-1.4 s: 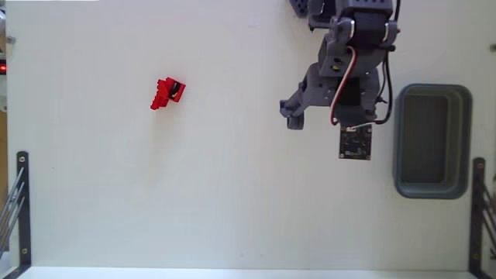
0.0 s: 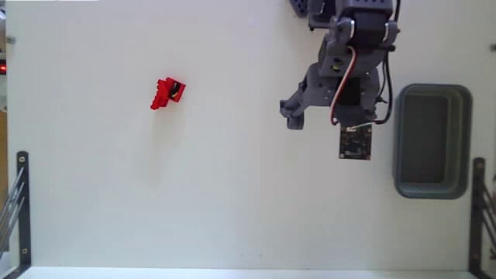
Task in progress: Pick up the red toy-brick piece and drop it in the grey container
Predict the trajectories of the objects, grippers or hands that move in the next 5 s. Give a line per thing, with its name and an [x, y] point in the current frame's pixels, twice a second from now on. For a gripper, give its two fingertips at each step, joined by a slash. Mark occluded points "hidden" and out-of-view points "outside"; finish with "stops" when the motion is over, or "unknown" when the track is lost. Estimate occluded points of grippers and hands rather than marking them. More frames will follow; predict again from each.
gripper: [338, 120]/[338, 58] [338, 120]/[338, 58] [338, 120]/[338, 58] [312, 118]/[325, 58] [283, 109]/[310, 54] [254, 92]/[295, 48] [233, 73]/[284, 39] [225, 64]/[280, 35] [224, 65]/[279, 35] [200, 86]/[256, 54] [179, 103]/[236, 71]

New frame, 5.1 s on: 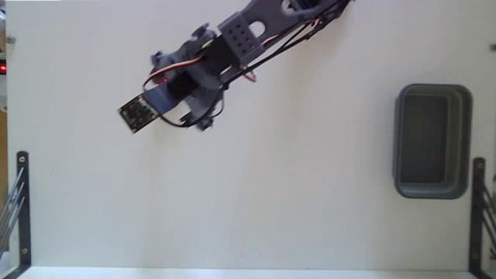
gripper: [176, 106]/[233, 74] [165, 113]/[222, 81] [159, 105]/[218, 76] [159, 105]/[218, 76] [156, 107]/[215, 78] [157, 107]/[214, 80] [159, 107]/[215, 80] [160, 107]/[216, 80] [161, 107]/[216, 80] [161, 107]/[214, 81] [160, 107]/[212, 83]

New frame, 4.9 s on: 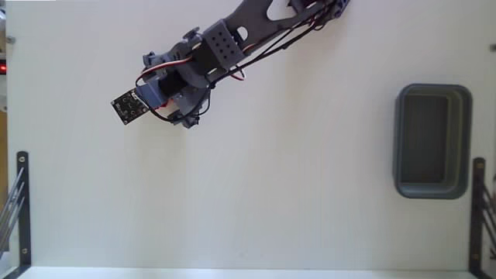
gripper: [160, 107]/[212, 83] [160, 108]/[209, 84] [160, 108]/[206, 86] [160, 108]/[204, 87] [160, 109]/[200, 89] [159, 109]/[197, 91] [159, 109]/[194, 92] [159, 109]/[191, 94] [159, 110]/[188, 95] stops

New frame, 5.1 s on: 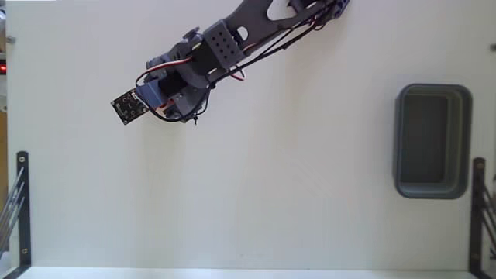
red toy-brick piece: [167, 92] [167, 92] [167, 92] [167, 92] [166, 92] [162, 92] [156, 94] [151, 95] [148, 95] [152, 100] [166, 121]
gripper: [159, 110]/[186, 97] [159, 110]/[185, 97] [159, 110]/[184, 98] [159, 110]/[184, 98] [161, 108]/[187, 96] [159, 108]/[185, 95] [153, 110]/[180, 96] [148, 110]/[177, 96] [145, 111]/[175, 97] [146, 111]/[175, 97] [175, 146]/[200, 126]

